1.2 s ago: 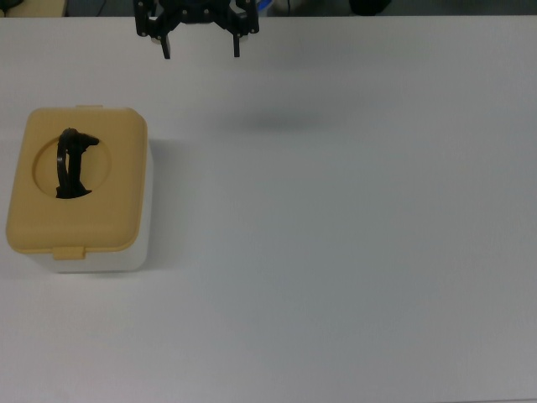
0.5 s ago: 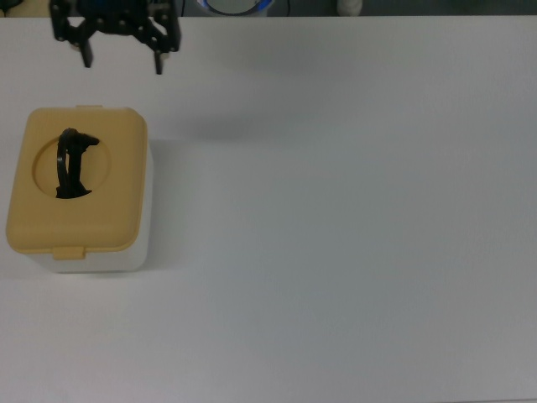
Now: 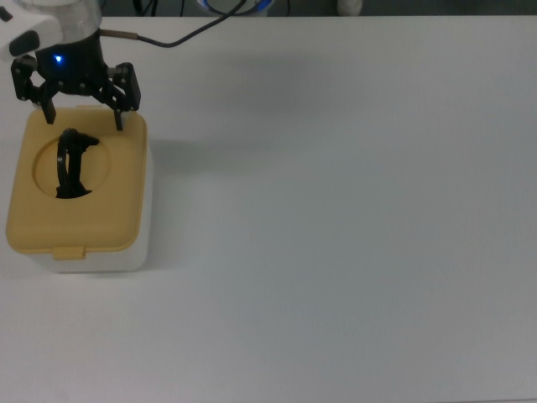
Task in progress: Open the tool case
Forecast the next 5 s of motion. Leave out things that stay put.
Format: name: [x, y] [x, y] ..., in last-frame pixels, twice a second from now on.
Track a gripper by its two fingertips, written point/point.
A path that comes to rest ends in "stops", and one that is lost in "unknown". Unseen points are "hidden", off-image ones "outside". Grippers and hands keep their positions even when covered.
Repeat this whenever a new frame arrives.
yellow tool case lid with black handle: [77, 181] [77, 181] [77, 181] [77, 181] [74, 179] [63, 175] [66, 178] [100, 183] [187, 172] [277, 150] [292, 194]
gripper: [55, 120]/[119, 126] [41, 133]/[107, 137] [51, 156]/[103, 159] [67, 160]/[83, 161] [61, 158]/[69, 158] [43, 153]/[51, 154] [51, 156]/[59, 157] [83, 161]/[91, 162] [188, 137]/[196, 137] [277, 127]/[284, 126] [295, 182]/[301, 181]

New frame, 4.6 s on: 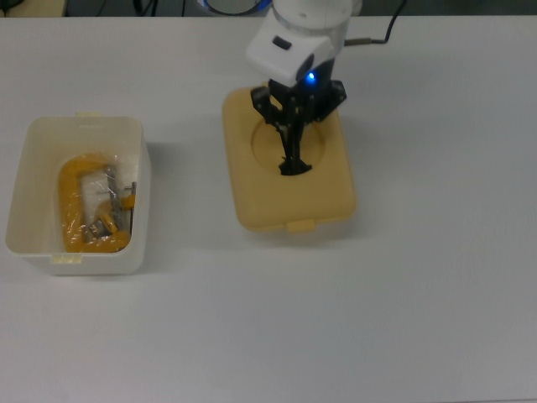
yellow tool case lid with black handle: [289, 156] [293, 204] [291, 207] stops
gripper: [287, 136]/[294, 135] [295, 189]/[301, 188] [295, 194]/[301, 193] [287, 195]/[309, 194] [251, 166]/[303, 168] [156, 81]/[219, 90] [139, 35]/[205, 41] [120, 30]/[186, 33] stops

